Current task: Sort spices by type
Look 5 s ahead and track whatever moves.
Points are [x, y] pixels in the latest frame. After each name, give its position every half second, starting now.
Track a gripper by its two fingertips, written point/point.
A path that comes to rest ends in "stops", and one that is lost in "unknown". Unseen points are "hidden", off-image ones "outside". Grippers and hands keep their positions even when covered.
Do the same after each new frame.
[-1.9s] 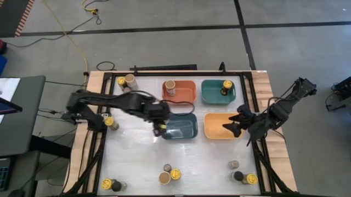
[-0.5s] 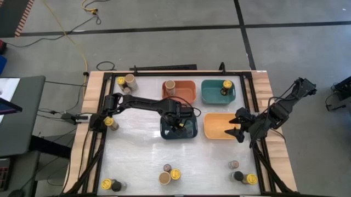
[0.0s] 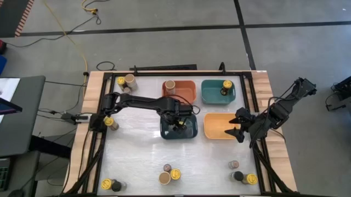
black-lidded spice jar: [236, 176] [236, 176] [236, 176] hidden hidden [236, 176] [236, 176] [236, 176] [220, 174] [222, 137] [228, 126]
robot's left gripper: [170, 122]/[176, 129] [170, 118]/[174, 127] [170, 128]/[171, 139] [155, 140]/[155, 151] [152, 147]/[151, 158] [152, 147]/[151, 158] [153, 148]/[152, 159] [153, 147]/[151, 159] [153, 148]/[152, 158] [156, 135]/[158, 145] [159, 125]/[162, 133]
robot's right gripper: [225, 132]/[229, 122] [218, 132]/[221, 122] [203, 139]/[206, 126] [209, 155]/[216, 143] [227, 172]/[236, 161] [233, 181]/[242, 169] [236, 185]/[244, 174] [237, 182]/[242, 176] [225, 181]/[229, 175] [225, 140]/[230, 133] [234, 126]/[239, 121]

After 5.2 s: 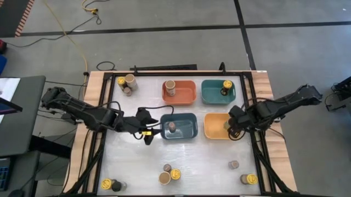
robot's left gripper: [159, 122]/[163, 130] [160, 118]/[163, 127] [160, 118]/[163, 127] [160, 118]/[164, 126] [160, 114]/[165, 120] [146, 91]/[153, 96] [127, 71]/[134, 76] [131, 74]/[139, 76] [132, 75]/[141, 78] [128, 70]/[139, 75] [130, 71]/[140, 77]
robot's right gripper: [232, 127]/[237, 122] [231, 126]/[235, 122] [231, 126]/[235, 122] [230, 128]/[236, 121] [230, 126]/[237, 118] [230, 121]/[237, 114] [229, 118]/[237, 112] [229, 115]/[237, 110] stops

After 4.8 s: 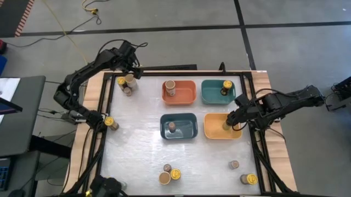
tan-lidded spice jar: [132, 82] [131, 82] [131, 83] [131, 82] [134, 78] [138, 73] [168, 71] [180, 82] [182, 87] [181, 91] [181, 95]
robot's left gripper: [129, 69]/[139, 74] [128, 73]/[137, 80] [128, 74]/[136, 82] [128, 78]/[135, 86] [128, 79]/[133, 84] [134, 70]/[141, 76] [163, 68]/[169, 74] [176, 78]/[182, 84] [175, 92]/[180, 98] stops

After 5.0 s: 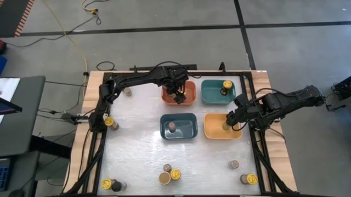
robot's left gripper: [173, 91]/[180, 99] [173, 85]/[180, 93] [157, 84]/[163, 94] [156, 105]/[161, 115] [149, 117]/[152, 129] [146, 125]/[147, 138] [143, 132]/[143, 144] stops
robot's right gripper: [226, 116]/[235, 111] [226, 116]/[234, 111] [227, 116]/[235, 111] [218, 119]/[224, 111] [202, 132]/[203, 120] [189, 155]/[189, 142] [179, 176]/[178, 163] [179, 180]/[177, 167] [176, 182]/[174, 169] [176, 181]/[175, 171] [190, 154]/[191, 144]

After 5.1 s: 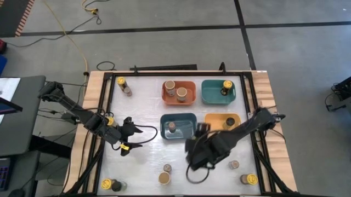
robot's right gripper: [195, 145]/[196, 135] [217, 104]/[221, 96] [224, 94]/[229, 89] [222, 94]/[228, 90] [224, 94]/[231, 91] [225, 96]/[232, 93] [224, 96]/[232, 93] [223, 96]/[231, 93] [223, 96]/[231, 93] [222, 97]/[233, 92] [221, 92]/[233, 88]

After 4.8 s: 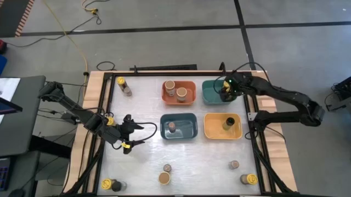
robot's left gripper: [144, 129]/[145, 142] [144, 131]/[146, 141] [141, 127]/[145, 137] [139, 130]/[143, 143] [139, 154]/[138, 170] [126, 174]/[126, 190] [120, 182]/outside [119, 180]/[116, 195] [118, 183]/[116, 192] [128, 161]/[129, 170] [153, 133]/[156, 140]
robot's right gripper: [222, 93]/[234, 89] [218, 91]/[229, 88] [215, 108]/[226, 105] [217, 121]/[228, 117] [217, 124]/[228, 118] [218, 126]/[228, 119] [217, 126]/[228, 119] [217, 126]/[228, 119] [217, 126]/[228, 119] [214, 128]/[225, 120] [195, 143]/[201, 130]

